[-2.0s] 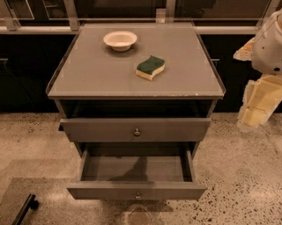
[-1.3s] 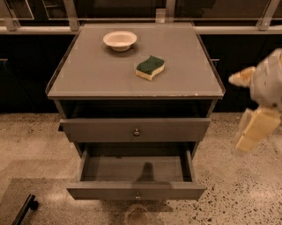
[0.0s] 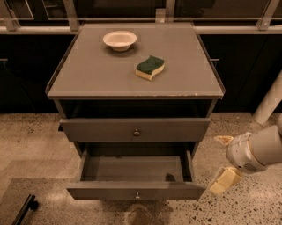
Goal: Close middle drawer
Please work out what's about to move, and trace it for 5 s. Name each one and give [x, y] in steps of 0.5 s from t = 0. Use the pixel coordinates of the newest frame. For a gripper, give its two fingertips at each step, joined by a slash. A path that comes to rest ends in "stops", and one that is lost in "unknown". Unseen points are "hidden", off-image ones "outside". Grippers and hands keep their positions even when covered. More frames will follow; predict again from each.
gray drawer with metal knob: [137, 173] [137, 173] [137, 173] [137, 173] [137, 173] [137, 173] [137, 173] [137, 168] stops
robot gripper: [215, 138]/[210, 193] [211, 160]/[201, 208] [201, 181]/[191, 221] [194, 190]/[188, 214] [188, 195]/[185, 208] [182, 197]/[181, 203] [177, 194]/[177, 196] [175, 188]/[174, 191] [175, 188]/[175, 191] [179, 188]/[178, 190] [179, 186]/[178, 189]

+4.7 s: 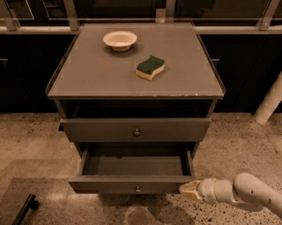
gray drawer with metal knob: [137, 168] [137, 166] [137, 163] [137, 159] [137, 152] [137, 148] [137, 146] stops
robot gripper: [180, 188]/[179, 190] [178, 185]/[178, 187] [176, 181]/[175, 184] [173, 176]/[173, 179] [171, 167]/[171, 170] [171, 163]/[170, 165] [172, 162]/[171, 164] [170, 159]/[170, 161] [169, 158]/[168, 160] [174, 159]/[174, 161] [180, 160]/[179, 162]

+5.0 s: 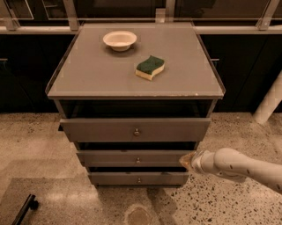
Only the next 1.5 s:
robot gripper: [180, 160]/[179, 162] [180, 160]/[180, 162] [187, 154]/[176, 168] [193, 148]/[172, 175]

